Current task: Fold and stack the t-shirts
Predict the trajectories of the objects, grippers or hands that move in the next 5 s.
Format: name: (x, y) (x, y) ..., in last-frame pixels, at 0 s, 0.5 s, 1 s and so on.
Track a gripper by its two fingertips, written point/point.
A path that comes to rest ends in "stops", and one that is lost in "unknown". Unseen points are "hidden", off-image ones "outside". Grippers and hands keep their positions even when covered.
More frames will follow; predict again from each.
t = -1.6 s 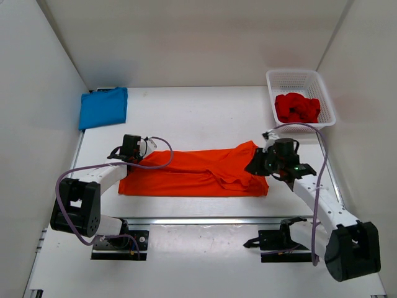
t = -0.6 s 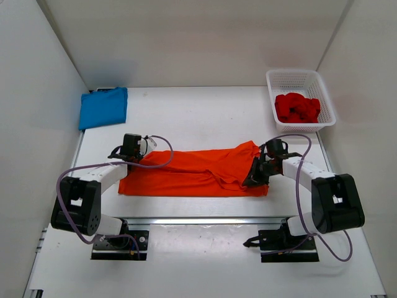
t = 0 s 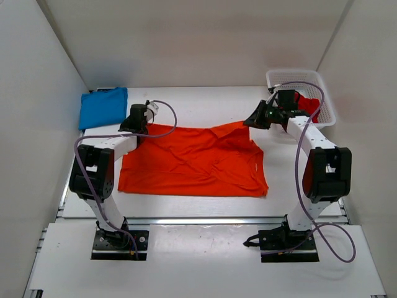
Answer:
orange t-shirt: (194, 161) (194, 164) (195, 167) (195, 169) stops
left gripper: (136, 147)/(138, 147) (132, 161)/(135, 161) (128, 175)/(131, 175) (126, 184)/(128, 184) (111, 156)/(129, 182) (103, 145)/(129, 168) (100, 150)/(127, 170) (102, 155)/(131, 169) stops
right gripper: (243, 123)/(245, 125) (245, 141)/(246, 143) (246, 159)/(247, 161) (247, 171)/(248, 173) (244, 172)/(247, 174) (229, 162)/(236, 165) (208, 154)/(219, 170) (202, 155)/(216, 175) (204, 158)/(218, 176) (212, 166)/(221, 177) (212, 160)/(217, 173)

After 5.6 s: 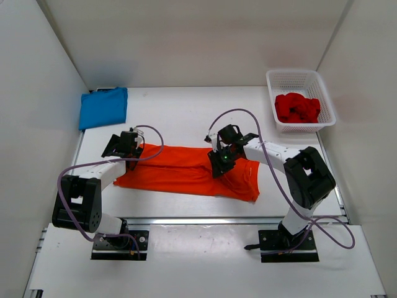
left gripper: (102, 156)/(131, 171) (107, 152)/(135, 164) (139, 138)/(158, 143) (189, 165)/(210, 180) (191, 164)/(213, 178) (192, 163)/(215, 178) (191, 163)/(213, 178) (191, 163)/(212, 179) (169, 147)/(189, 161) (140, 138)/(151, 144) (131, 161)/(133, 163)
right gripper: (209, 156)/(214, 178) (208, 156)/(217, 175) (233, 167)/(247, 170) (238, 185)/(252, 188) (238, 184)/(246, 187) (238, 184)/(243, 186) (240, 184)/(248, 187) (241, 184)/(253, 187) (244, 170)/(259, 173) (246, 154)/(257, 156) (240, 140)/(243, 140)

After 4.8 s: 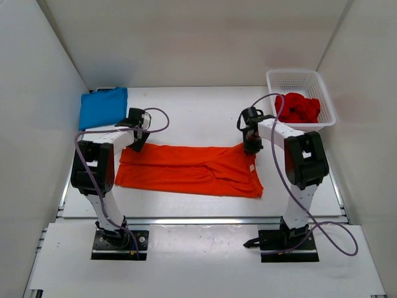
orange t-shirt: (191, 170) (183, 159) (181, 162) (181, 162) (180, 155) (180, 149) (180, 149) (180, 149) (180, 149) (180, 149) (186, 150)
left gripper: (136, 151)/(139, 152) (122, 176)/(126, 178) (113, 176)/(126, 183) (112, 170)/(124, 177) (113, 168)/(127, 175) (114, 166)/(130, 174) (106, 172)/(128, 172) (94, 169)/(123, 169) (96, 169)/(125, 169) (101, 171)/(128, 170) (102, 171)/(129, 170)
right gripper: (249, 153)/(252, 154) (228, 120)/(231, 121) (230, 121)/(242, 122) (238, 149)/(249, 156) (232, 126)/(242, 130) (221, 107)/(229, 111) (176, 159)/(179, 177) (164, 188)/(169, 205) (158, 188)/(161, 200) (165, 197)/(168, 201) (187, 201)/(189, 203)

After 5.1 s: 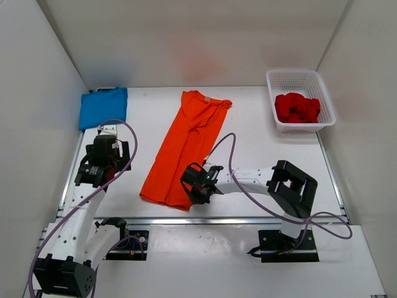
orange t-shirt: (187, 150) (200, 155) stops
left gripper: (102, 171)/(129, 170) (111, 174)/(135, 174) (122, 180)/(149, 182) (133, 186)/(163, 191) (140, 191)/(173, 197) (141, 191)/(173, 197) (141, 192)/(173, 197) (142, 192)/(174, 199) (144, 193)/(176, 200) (150, 198)/(179, 206) (157, 202)/(182, 208)
right gripper: (190, 201)/(193, 204) (225, 202)/(228, 205) (222, 168)/(231, 172) (218, 132)/(233, 137) (214, 110)/(231, 115) (207, 117)/(222, 118) (197, 124)/(210, 125) (199, 124)/(211, 124) (202, 124)/(212, 125) (216, 159)/(231, 158) (222, 191)/(238, 193)

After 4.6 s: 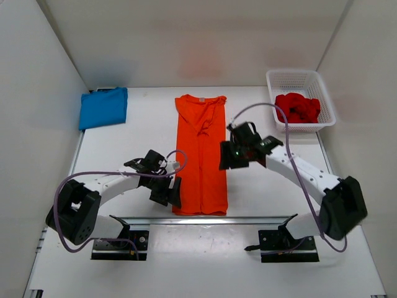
orange t-shirt: (200, 155) (200, 155) (200, 155) (200, 155) (200, 145) (200, 136) (200, 134) stops
left gripper: (151, 200)/(180, 208) (158, 202)/(182, 208) (166, 206)/(181, 209) (174, 210)/(178, 210) (177, 184)/(180, 184) (178, 156)/(181, 156) (175, 146)/(182, 146) (170, 140)/(185, 140) (163, 136)/(184, 136) (152, 140)/(174, 138) (144, 142)/(167, 139)
right gripper: (220, 169)/(236, 168) (223, 196)/(238, 199) (223, 206)/(233, 208) (222, 211)/(225, 212) (216, 173)/(219, 174) (216, 149)/(218, 150) (216, 141)/(220, 142) (217, 136)/(224, 137) (215, 133)/(224, 135) (203, 138)/(210, 139) (197, 139)/(200, 138)

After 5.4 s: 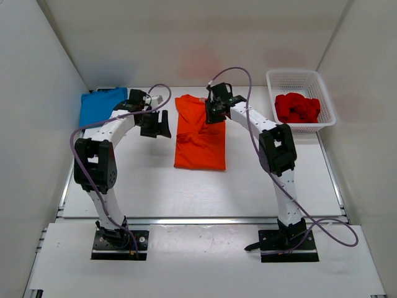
orange t-shirt: (200, 133) (200, 133) (200, 133) (200, 133) (200, 133) (201, 133) (201, 133) (201, 133) (201, 134) (197, 145) (190, 158)
left gripper: (151, 137)/(171, 138) (169, 131)/(187, 138) (171, 135)/(184, 140) (173, 136)/(182, 140) (177, 135)/(180, 137) (171, 131)/(183, 138) (153, 138)/(177, 145) (161, 154)/(181, 158) (177, 165)/(181, 166) (172, 174)/(175, 175) (162, 183)/(165, 184)
right gripper: (207, 124)/(212, 124) (217, 128)/(229, 129) (214, 135)/(226, 136) (214, 138)/(223, 139) (218, 137)/(222, 138) (216, 133)/(229, 135) (222, 152)/(237, 156) (220, 161)/(232, 166) (218, 166)/(227, 170) (218, 179)/(221, 180) (215, 189)/(217, 191)

